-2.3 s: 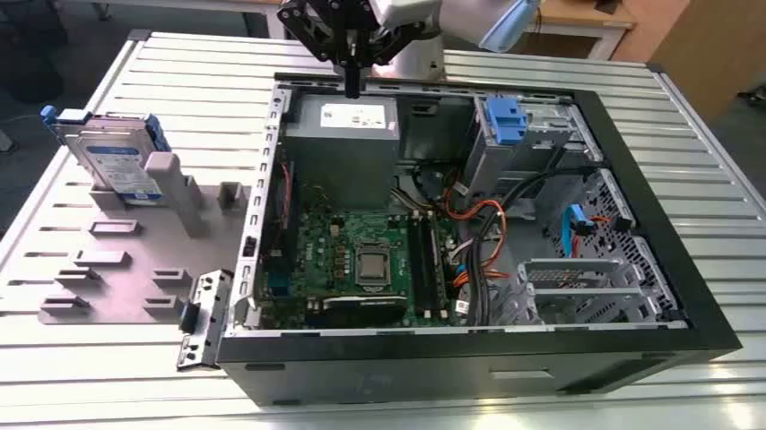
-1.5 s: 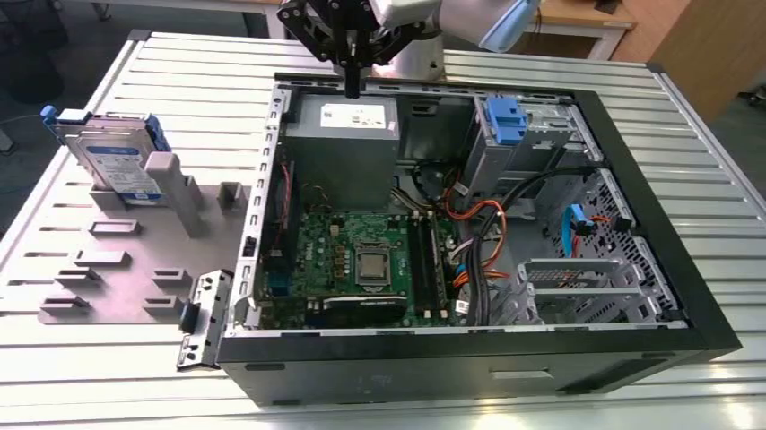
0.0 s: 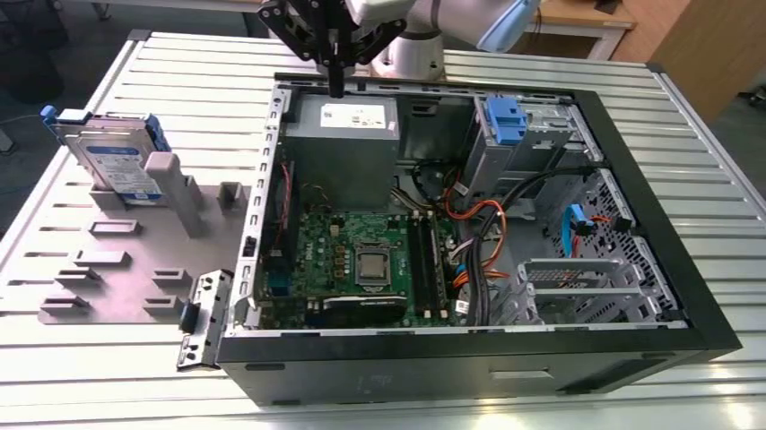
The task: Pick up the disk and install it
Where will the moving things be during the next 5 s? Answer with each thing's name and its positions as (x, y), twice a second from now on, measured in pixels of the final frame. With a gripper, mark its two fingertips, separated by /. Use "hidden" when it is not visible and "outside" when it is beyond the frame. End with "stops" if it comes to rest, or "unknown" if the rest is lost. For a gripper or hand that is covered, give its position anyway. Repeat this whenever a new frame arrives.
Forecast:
gripper: (342, 99)/(342, 99) (335, 99)/(334, 99) (325, 99)/(325, 99) (315, 98)/(314, 98) (300, 99)/(300, 99) (282, 99)/(282, 99) (273, 99)/(273, 99) (262, 100)/(262, 100) (251, 100)/(251, 100) (239, 100)/(239, 100) (227, 101)/(226, 101)

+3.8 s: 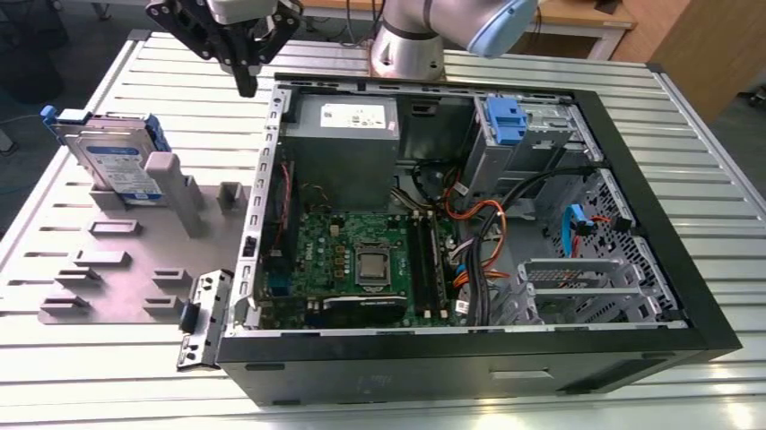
gripper: (256, 100)/(255, 100) (244, 100)/(243, 100) (232, 101)/(231, 101) (218, 101)/(218, 101) (204, 102)/(204, 102) (192, 103)/(191, 103) (182, 105)/(182, 105) (175, 106)/(175, 106) (175, 106)/(174, 106) (169, 106)/(168, 106) (166, 107)/(166, 107)

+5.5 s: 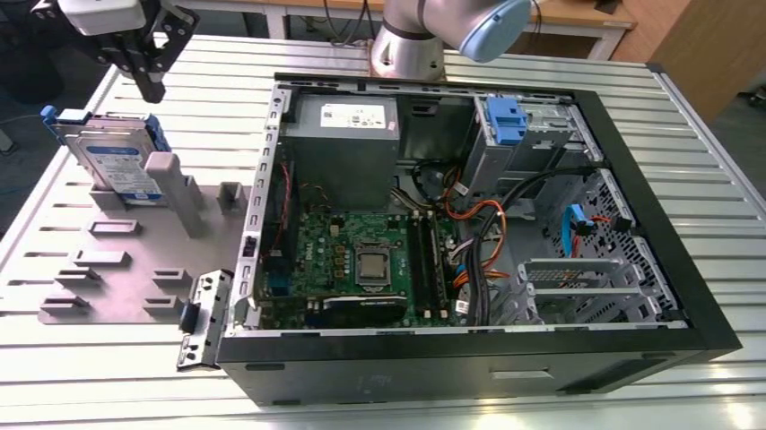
gripper: (166, 107)/(165, 107) (158, 107)/(158, 107) (149, 109)/(148, 109) (139, 110)/(139, 110) (130, 113)/(129, 113) (122, 116)/(122, 116) (115, 119)/(114, 119) (108, 121)/(108, 121) stops

